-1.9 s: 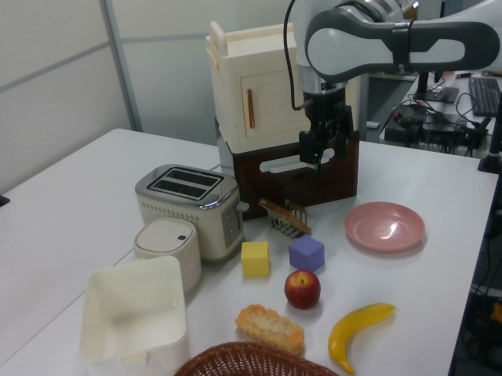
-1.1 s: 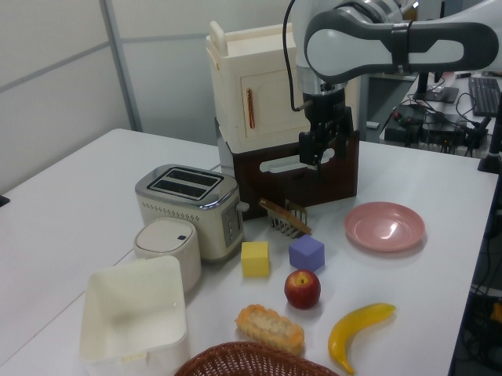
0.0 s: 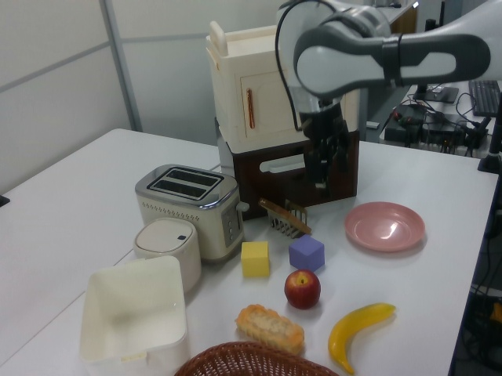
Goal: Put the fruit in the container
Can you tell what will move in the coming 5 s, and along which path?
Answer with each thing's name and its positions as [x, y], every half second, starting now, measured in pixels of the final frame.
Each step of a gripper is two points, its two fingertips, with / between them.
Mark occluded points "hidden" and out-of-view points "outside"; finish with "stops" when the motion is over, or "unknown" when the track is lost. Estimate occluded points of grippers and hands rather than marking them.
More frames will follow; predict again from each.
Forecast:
gripper: [345, 171]/[327, 194] [345, 176]/[326, 201] [342, 190]/[323, 218] [358, 208]/[343, 240] [368, 207]/[356, 239] [374, 212]/[353, 242] [380, 224]/[357, 256] [375, 231]/[377, 265] [356, 262]/[372, 295] [349, 277]/[365, 310] [353, 283]/[375, 314]

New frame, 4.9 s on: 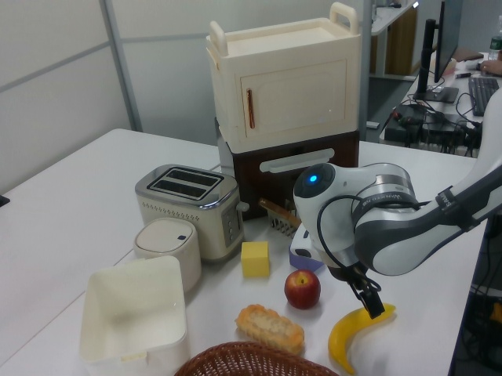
yellow banana: [352, 327] [352, 327] [352, 327] [352, 327] [352, 328] [353, 330] [342, 315] [322, 283] [289, 236] [261, 240] [227, 248]
gripper: [353, 282]/[374, 314] [354, 289]/[377, 319] [343, 291]/[362, 324] [345, 297]/[362, 331] [349, 306]/[366, 338] [356, 316]/[366, 334] [354, 315]/[359, 327] [331, 276]/[333, 289] [298, 229]/[296, 240] [278, 234]/[276, 245] [243, 252]/[239, 263]

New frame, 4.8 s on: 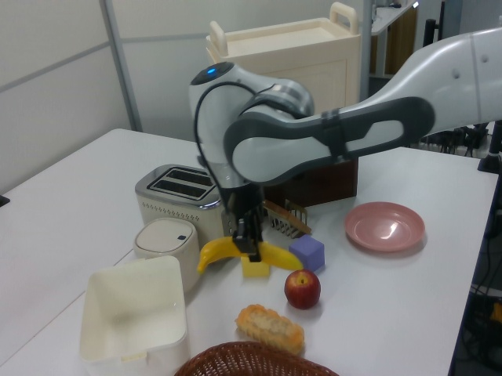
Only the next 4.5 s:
yellow banana: [244, 252] [202, 242] [162, 234] [134, 238] [132, 256] [144, 296] [148, 313] [147, 319] [139, 325] [136, 327]
gripper: [261, 247]/[258, 259] [214, 243]/[209, 254] [179, 233]/[171, 243] [151, 239]/[140, 249] [150, 249]/[139, 260] [158, 242]/[134, 268] [178, 228]/[150, 260] [269, 191]/[241, 223] [329, 165]/[302, 191] [345, 150]/[318, 168]

